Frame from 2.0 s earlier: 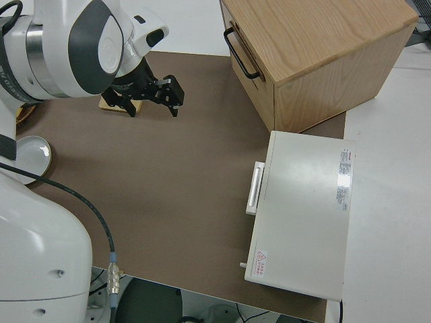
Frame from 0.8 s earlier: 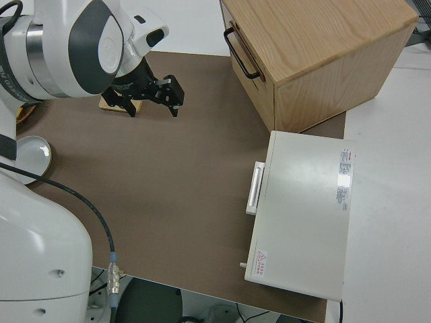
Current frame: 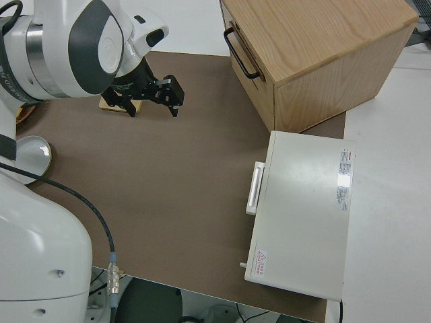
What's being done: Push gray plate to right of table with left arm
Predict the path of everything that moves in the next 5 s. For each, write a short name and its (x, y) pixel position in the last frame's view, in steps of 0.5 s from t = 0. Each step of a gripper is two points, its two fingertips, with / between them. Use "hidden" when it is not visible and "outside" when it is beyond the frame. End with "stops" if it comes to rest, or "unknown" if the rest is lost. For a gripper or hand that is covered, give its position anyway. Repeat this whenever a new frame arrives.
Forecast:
gray plate: (28, 160) (28, 160) (28, 160) (28, 160) (28, 160) (28, 160) (29, 160) (31, 161) (40, 163) (53, 165) (66, 168)
left gripper: outside outside outside outside (10, 162)/(1, 168) (9, 164)/(5, 167) (9, 165)/(7, 166) (11, 165)/(9, 166) (20, 167)/(18, 168) (33, 169)/(31, 170) (46, 172)/(44, 173)

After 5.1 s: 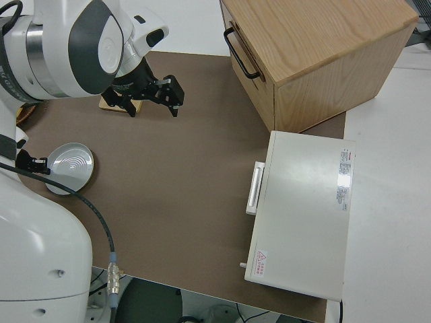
gray plate: (69, 169) (78, 170) (87, 170) (98, 172) (110, 175) (123, 176) (135, 177) (141, 177) (145, 177) (150, 178) (150, 178)
left gripper: (50, 173)/(48, 174) (59, 175)/(57, 175) (68, 176)/(65, 177) (79, 180)/(77, 180) (90, 183)/(88, 184) (103, 185)/(100, 186) (115, 187)/(113, 188) (123, 187)/(115, 191) (130, 187)/(115, 193) (137, 186)/(116, 196) (136, 182)/(112, 193)

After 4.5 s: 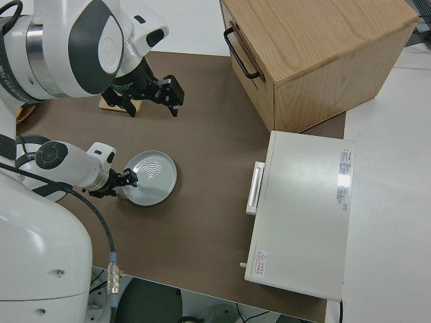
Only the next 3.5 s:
left gripper: (137, 186)/(116, 196) (136, 182)/(112, 193) (131, 175)/(105, 187) (100, 144)/(72, 152) (73, 118)/(43, 122) outside outside outside

